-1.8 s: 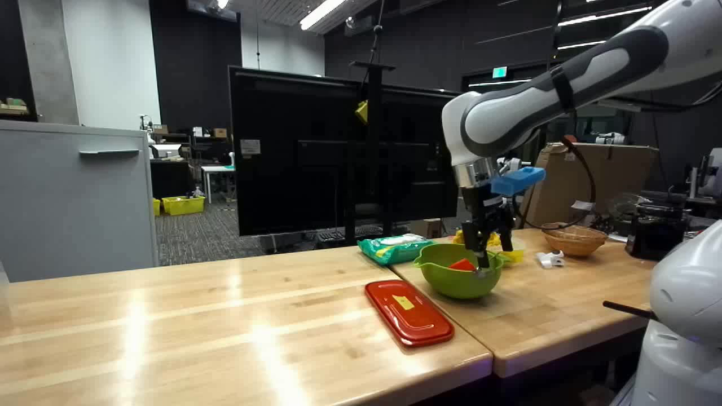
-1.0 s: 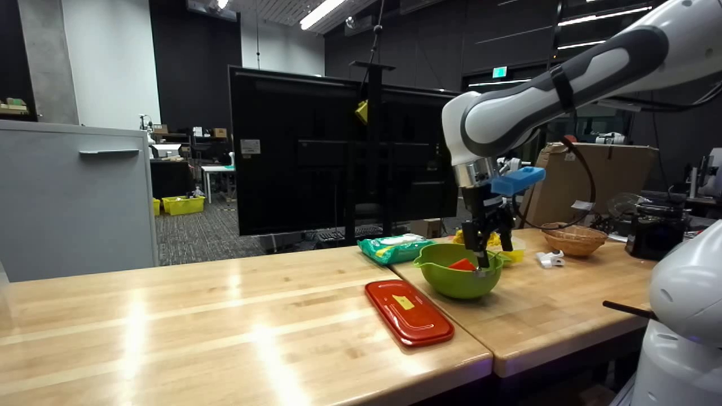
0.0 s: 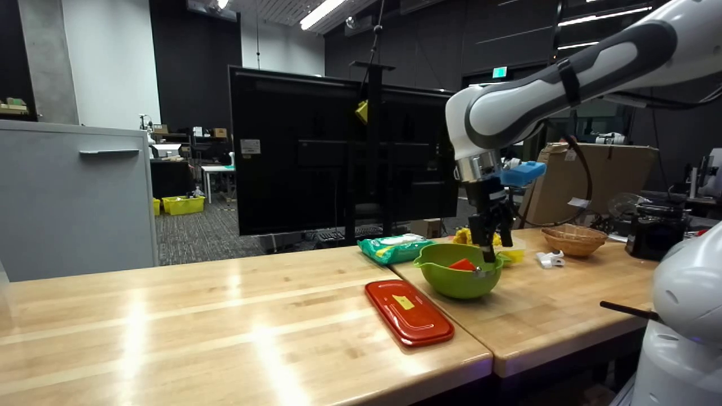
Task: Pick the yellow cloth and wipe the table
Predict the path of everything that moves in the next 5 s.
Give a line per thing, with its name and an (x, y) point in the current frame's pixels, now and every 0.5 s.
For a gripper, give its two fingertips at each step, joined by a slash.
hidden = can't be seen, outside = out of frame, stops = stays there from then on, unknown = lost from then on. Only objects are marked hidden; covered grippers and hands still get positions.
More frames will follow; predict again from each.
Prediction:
gripper: (507, 246)/(491, 260) (514, 225)/(511, 238) (508, 210)/(515, 221) (506, 209)/(514, 220) (487, 206)/(504, 218) (478, 207)/(496, 217) (471, 212)/(488, 220) (472, 222)/(489, 229) (476, 231)/(493, 237) (476, 241)/(490, 246) (480, 247)/(485, 249)

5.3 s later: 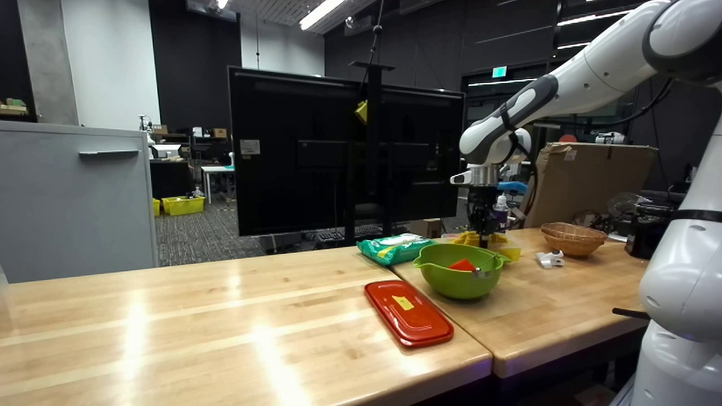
gripper: (482, 247)/(484, 248) (481, 243)/(483, 244) (479, 239)/(481, 240) (474, 237)/(483, 241) (470, 233)/(487, 238) (469, 237)/(486, 242) (474, 246)/(481, 248) (476, 246)/(478, 247) (473, 244)/(480, 247) (465, 233)/(480, 239) (459, 230)/(476, 236)

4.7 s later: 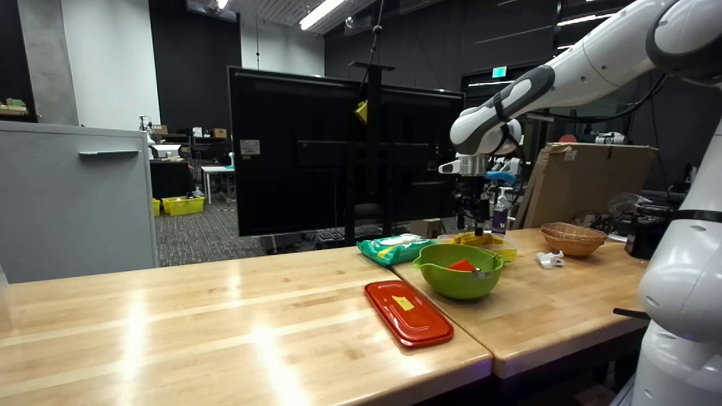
yellow knitted cloth: (477, 240) (477, 240) (476, 239) (474, 238) (473, 236) (474, 230) (486, 226) (502, 223) (518, 220) (532, 234) (546, 255)
gripper: (462, 229)/(478, 235) (460, 233)/(476, 238) (463, 240)/(474, 243) (467, 242)/(469, 242) (468, 238)/(469, 239) (474, 225)/(475, 225) (485, 209)/(486, 209) (502, 193)/(504, 194) (518, 189)/(519, 189) (527, 206)/(528, 206) (543, 226)/(544, 226)

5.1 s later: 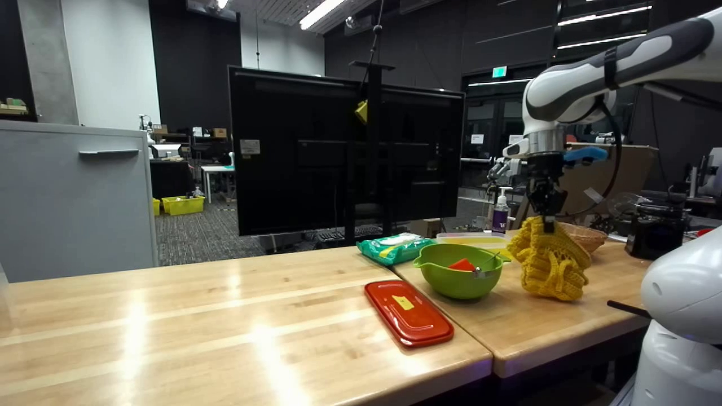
yellow knitted cloth: (549, 261) (554, 272) (551, 279) (540, 274) (539, 277) (538, 277) (545, 277) (564, 277) (574, 278) (573, 282) (568, 286)
gripper: (547, 232)/(548, 232) (550, 248)/(552, 249) (539, 258)/(540, 259) (525, 252)/(526, 253) (523, 264)/(523, 265) (517, 272)/(518, 273) (528, 272)/(528, 273) (551, 272)/(551, 273) (559, 273)/(560, 274) (561, 277)/(561, 278) (555, 280)/(555, 280)

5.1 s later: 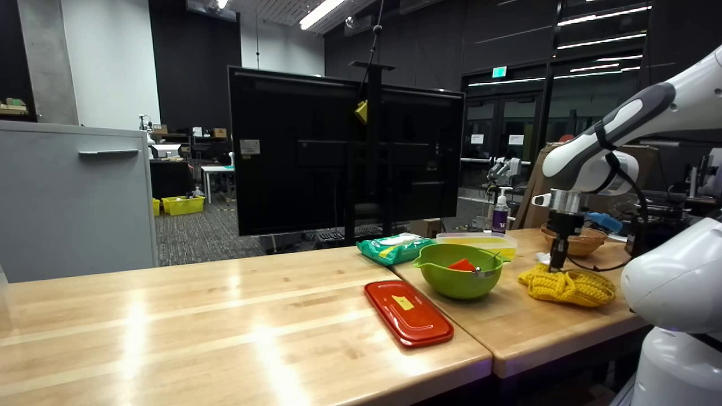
yellow knitted cloth: (567, 286) (544, 289) (542, 290) (542, 291) (556, 289) (574, 287) (583, 285) stops
gripper: (553, 280)/(553, 281) (530, 281)/(529, 281) (512, 282)/(511, 282) (521, 282)/(521, 283) (562, 278)/(562, 278) (579, 272)/(580, 272) (568, 267)/(568, 268) (548, 250)/(554, 257) (525, 225)/(540, 236) (499, 210)/(524, 221) (493, 198)/(525, 207)

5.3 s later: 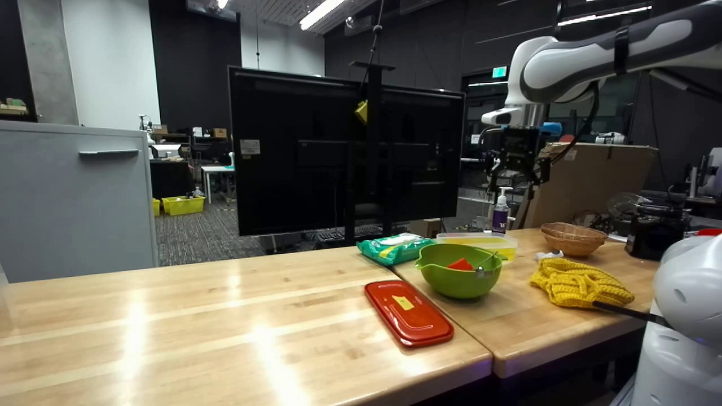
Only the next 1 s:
gripper: (494, 191)/(528, 198) (495, 178)/(533, 183) (498, 164)/(538, 165)

